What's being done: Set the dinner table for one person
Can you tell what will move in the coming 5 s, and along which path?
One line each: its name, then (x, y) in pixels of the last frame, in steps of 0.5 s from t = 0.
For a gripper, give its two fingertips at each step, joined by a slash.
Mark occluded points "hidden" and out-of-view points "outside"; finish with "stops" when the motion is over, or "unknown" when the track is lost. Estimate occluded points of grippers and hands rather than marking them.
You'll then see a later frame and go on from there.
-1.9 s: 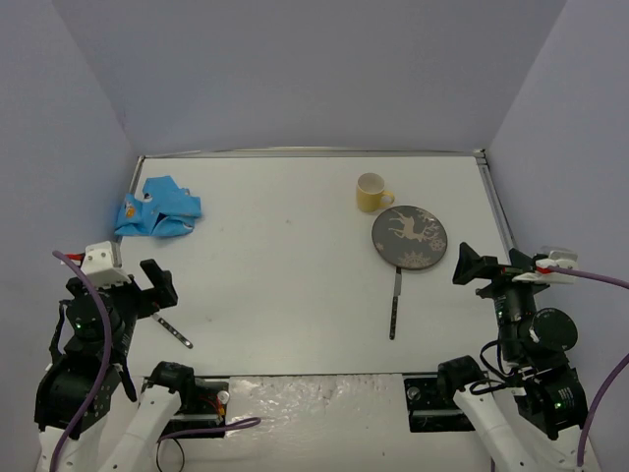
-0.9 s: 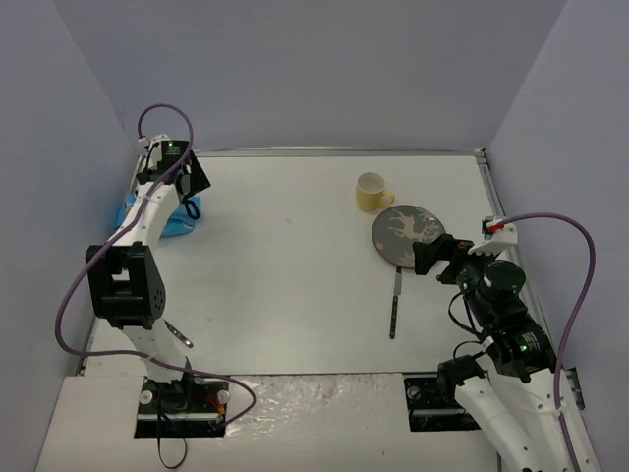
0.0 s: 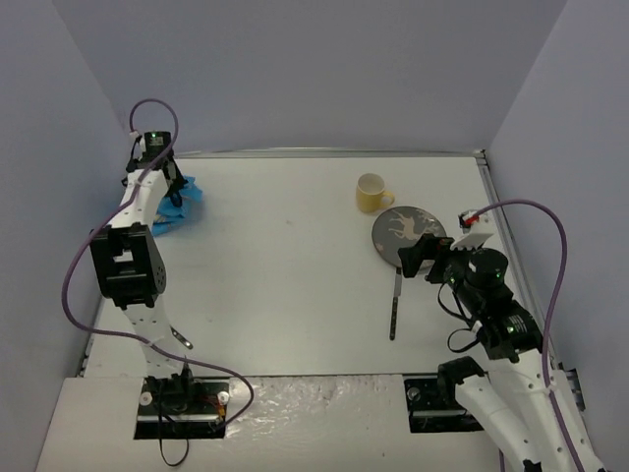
blue patterned cloth: (167, 204) (236, 245) (278, 270) (278, 270) (278, 270) (275, 267) (260, 248) (261, 245) (251, 240) (215, 228) (237, 264)
robot's left gripper: (176, 188)/(176, 188) (210, 209)/(244, 211) (211, 248)/(246, 245) (217, 231)/(243, 222) (230, 225)/(248, 219) (240, 227)/(240, 227) (199, 205)/(199, 205) (169, 202)/(169, 202) (155, 197)/(155, 197) (79, 141)/(79, 141) (165, 170)/(166, 170)
robot's right gripper: (400, 250)/(434, 249) (385, 251)/(417, 248) (339, 260)/(366, 252) (305, 286)/(327, 275) (294, 275)/(313, 267) (302, 271)/(302, 271) (332, 241)/(332, 241) (364, 251)/(364, 251) (369, 257)/(369, 257) (342, 233)/(342, 233) (344, 272)/(344, 272)

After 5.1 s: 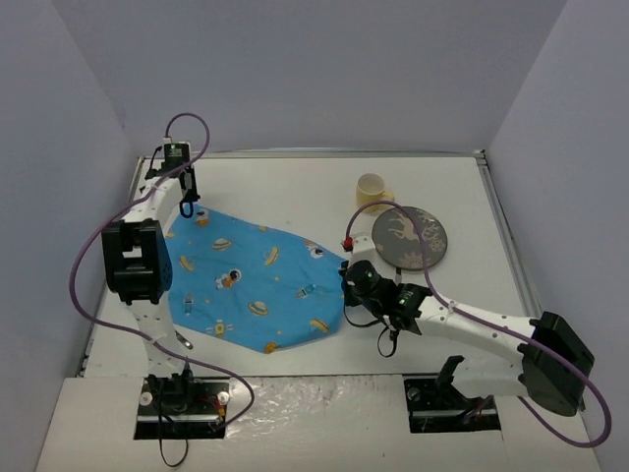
blue patterned cloth: (249, 278) (251, 275) (251, 275) (251, 275) (248, 273) (245, 262) (252, 249) (257, 243) stops
robot's left gripper: (185, 197)/(189, 197) (160, 175)/(194, 164) (180, 246)/(208, 232) (188, 241)/(208, 230) (200, 226)/(200, 226) (213, 202)/(213, 202) (222, 183)/(222, 183) (200, 182)/(229, 176) (137, 204)/(176, 190) (124, 264)/(163, 248) (124, 262)/(163, 246)
robot's right gripper: (343, 284)/(343, 284) (329, 264)/(349, 258) (333, 249)/(355, 241) (339, 252)/(361, 244) (345, 251)/(345, 251) (347, 254)/(347, 254) (351, 250)/(351, 250) (337, 251)/(355, 247) (293, 311)/(305, 292) (278, 318)/(287, 300) (281, 298)/(283, 295)

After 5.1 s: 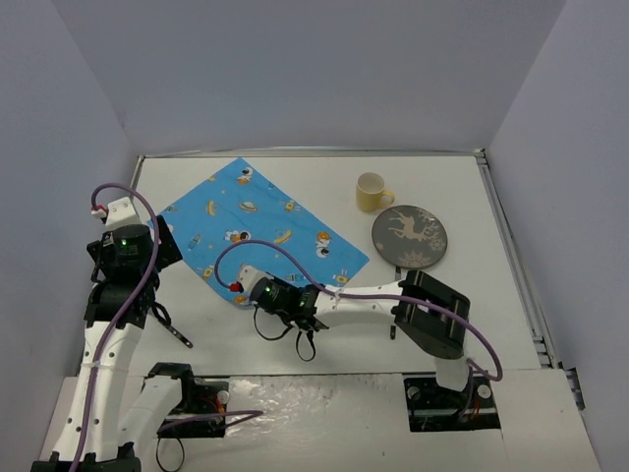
robot's left gripper: (124, 262)/(163, 246) (126, 262)/(165, 246) (129, 261)/(167, 245) (129, 261)/(168, 245) (129, 260)/(168, 245) (130, 260)/(169, 245) (130, 259)/(169, 245) (133, 259)/(171, 245) (154, 261)/(191, 251) stops
robot's right gripper: (282, 294)/(284, 289) (284, 279)/(290, 271) (283, 305)/(290, 295) (280, 301)/(288, 289) (281, 298)/(286, 290) (283, 294)/(284, 293) (282, 294)/(282, 294) (268, 329)/(268, 329) (292, 299)/(303, 288) (336, 264)/(356, 261) (408, 238)/(436, 254)

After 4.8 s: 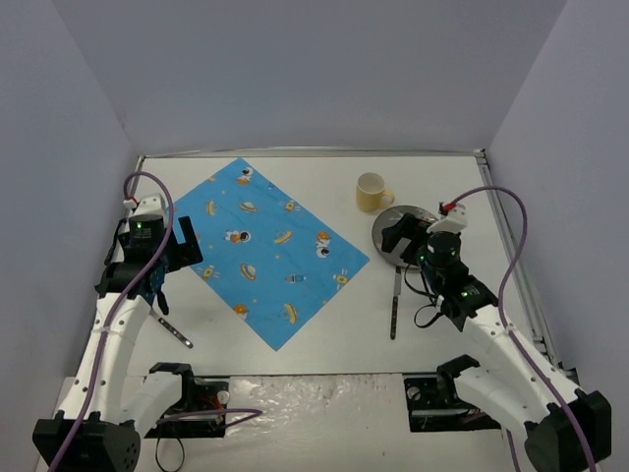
grey reindeer plate: (409, 237) (409, 237) (409, 237) (409, 237) (408, 237) (422, 246) (401, 224) (320, 221) (272, 225) (256, 238) (254, 241)
robot's right gripper: (384, 231)/(414, 241) (426, 252)/(447, 274) (421, 252)/(433, 272) (423, 243)/(429, 260) (426, 257)/(427, 258) (440, 265)/(440, 265) (439, 246)/(439, 246) (347, 215)/(347, 215) (297, 223)/(297, 223) (283, 238)/(283, 238) (280, 240)/(280, 240)

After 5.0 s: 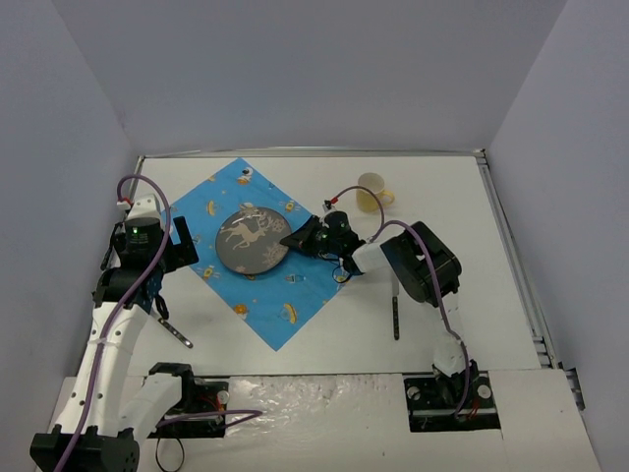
yellow mug: (372, 193) (372, 193) (372, 193) (372, 193) (372, 193) (372, 193) (372, 193) (371, 194) (350, 211) (333, 245) (336, 249)
robot's right gripper: (281, 242)/(281, 242) (279, 244)/(283, 249) (280, 238)/(298, 247) (344, 211)/(369, 210) (388, 185)/(402, 183) (380, 173)/(393, 170) (377, 185)/(383, 183) (381, 184)/(381, 184) (367, 206)/(368, 206) (346, 243)/(346, 243) (350, 247)/(351, 247)

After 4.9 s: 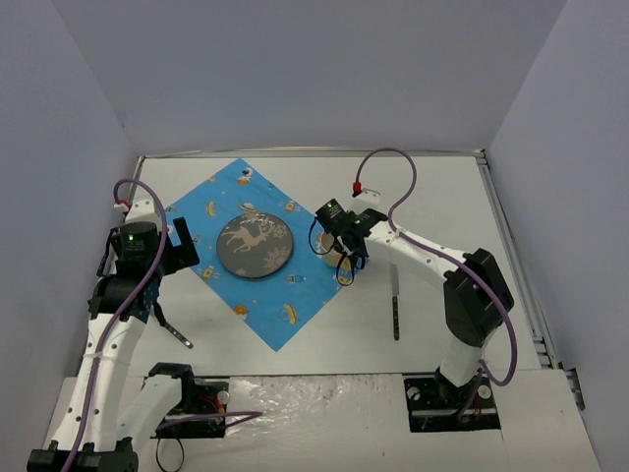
dark-handled fork: (161, 321) (161, 321) (161, 321) (161, 321) (161, 321) (161, 321) (163, 316) (160, 260) (169, 205) (203, 205) (210, 203)
robot's left gripper: (151, 258)/(189, 248) (152, 258)/(190, 248) (152, 258)/(190, 248) (155, 279)/(190, 264) (153, 318)/(180, 293) (158, 336)/(177, 311) (167, 318)/(168, 317) (162, 306)/(163, 305) (166, 206)/(167, 206) (207, 207)/(208, 208) (216, 202)/(217, 202)
robot's right gripper: (350, 246)/(351, 246) (347, 246)/(351, 247) (336, 235)/(363, 244) (363, 222)/(399, 233) (369, 242)/(403, 249) (362, 244)/(393, 248) (362, 244)/(393, 247) (362, 243)/(393, 247) (362, 245)/(393, 247) (371, 248)/(401, 248) (372, 253)/(402, 253)

